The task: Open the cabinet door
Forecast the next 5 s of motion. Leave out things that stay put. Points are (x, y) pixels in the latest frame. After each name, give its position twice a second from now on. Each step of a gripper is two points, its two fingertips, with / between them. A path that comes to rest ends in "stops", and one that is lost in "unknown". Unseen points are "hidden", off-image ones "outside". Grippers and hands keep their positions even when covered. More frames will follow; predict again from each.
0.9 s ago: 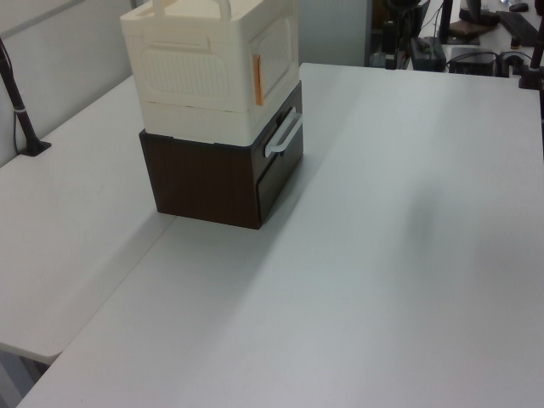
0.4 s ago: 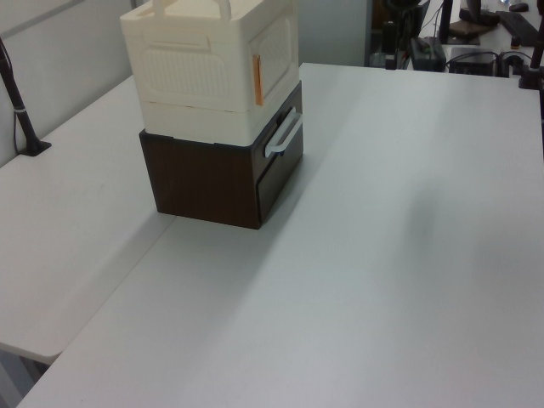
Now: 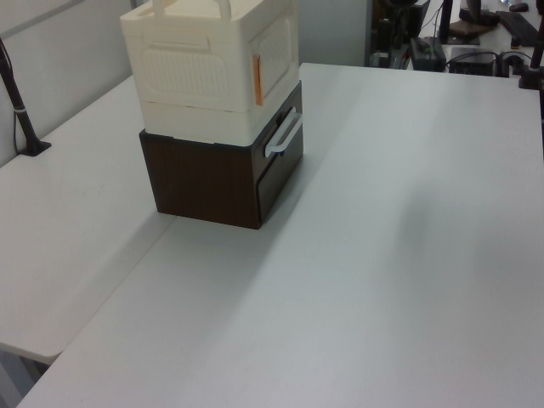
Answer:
cream cabinet door with orange handle: (273, 58) (273, 58) (273, 58) (273, 58) (273, 58) (273, 58) (274, 58) (290, 59) (314, 57) (332, 52) (341, 49)
gripper: (397, 49)/(385, 67) (349, 53)/(337, 69) (304, 53)/(288, 66) (280, 50)/(265, 64) (268, 62)/(257, 77) (265, 69)/(258, 78) (262, 73)/(260, 76) (287, 75)/(285, 78) (358, 62)/(348, 80) (393, 12)/(383, 31) (367, 7)/(357, 24)

